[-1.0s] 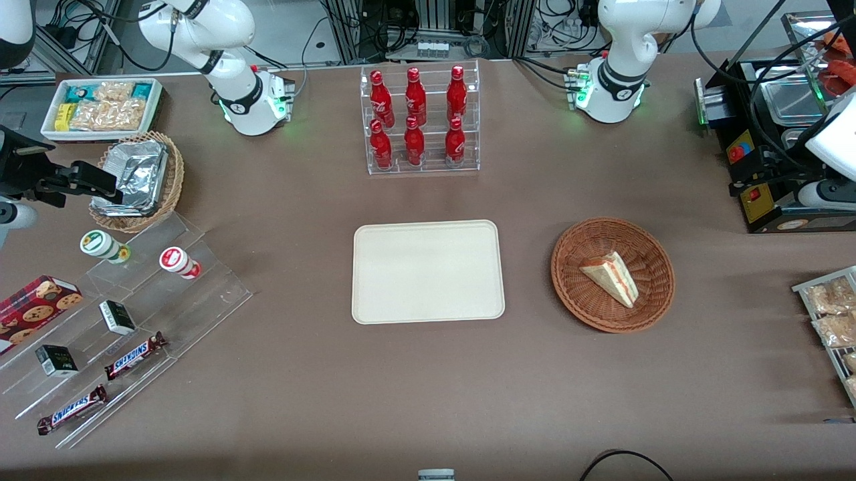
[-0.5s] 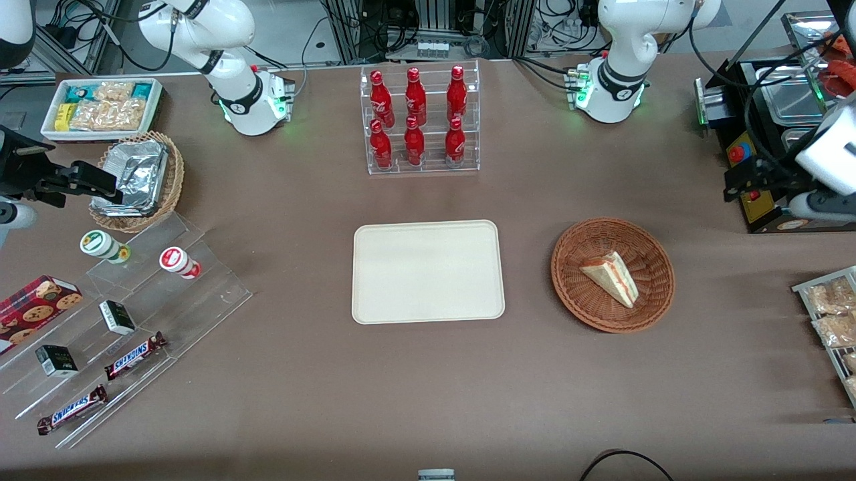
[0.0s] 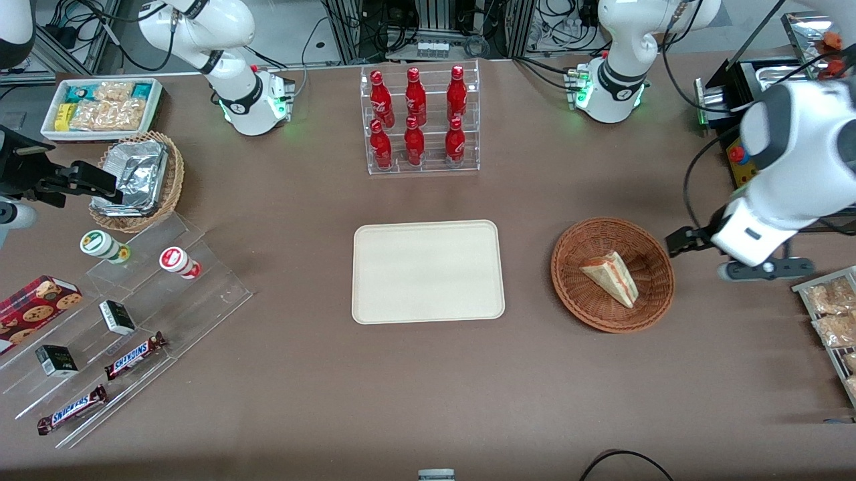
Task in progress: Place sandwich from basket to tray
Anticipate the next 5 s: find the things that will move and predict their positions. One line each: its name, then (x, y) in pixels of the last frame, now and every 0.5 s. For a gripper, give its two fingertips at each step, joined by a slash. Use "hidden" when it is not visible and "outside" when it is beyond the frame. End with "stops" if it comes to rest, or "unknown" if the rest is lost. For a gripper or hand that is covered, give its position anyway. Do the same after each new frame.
triangular sandwich: (611, 278) (611, 278) (611, 278) (611, 281) (602, 287) (561, 284) (490, 274) (440, 267) (427, 267) stops
gripper: (672, 253)/(718, 250) (624, 270)/(659, 255) (602, 277)/(632, 259) (598, 278)/(623, 263) (612, 280)/(622, 274) (547, 274)/(554, 272) (471, 255)/(477, 255) (434, 253)/(440, 253) (424, 258)/(430, 258) (418, 258)/(434, 259) (420, 256)/(458, 257)

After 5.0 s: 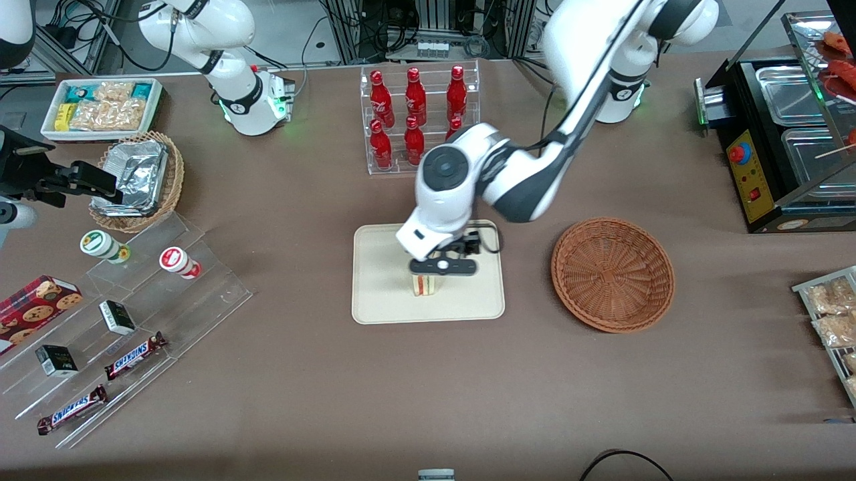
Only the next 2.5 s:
gripper: (424, 257)/(463, 257) (513, 271)/(559, 259) (618, 254)/(665, 237) (676, 222)/(729, 212) (718, 183)/(775, 184) (732, 176)/(789, 177)

